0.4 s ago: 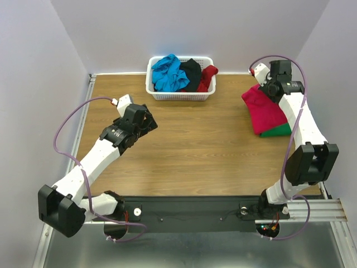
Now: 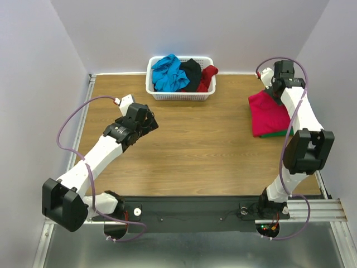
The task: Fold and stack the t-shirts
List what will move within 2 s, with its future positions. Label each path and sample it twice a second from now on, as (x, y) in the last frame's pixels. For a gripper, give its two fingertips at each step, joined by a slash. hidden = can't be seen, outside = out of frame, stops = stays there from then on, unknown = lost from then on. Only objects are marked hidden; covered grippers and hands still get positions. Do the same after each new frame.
left gripper: (147, 106)/(157, 126) (146, 106)/(156, 124) (148, 104)/(158, 122) (138, 110)/(150, 130) (129, 117)/(146, 136)
right gripper: (268, 92)/(272, 95) (272, 92)/(278, 98) (269, 87)/(278, 103) (262, 109)/(274, 114) (250, 141)/(264, 147)

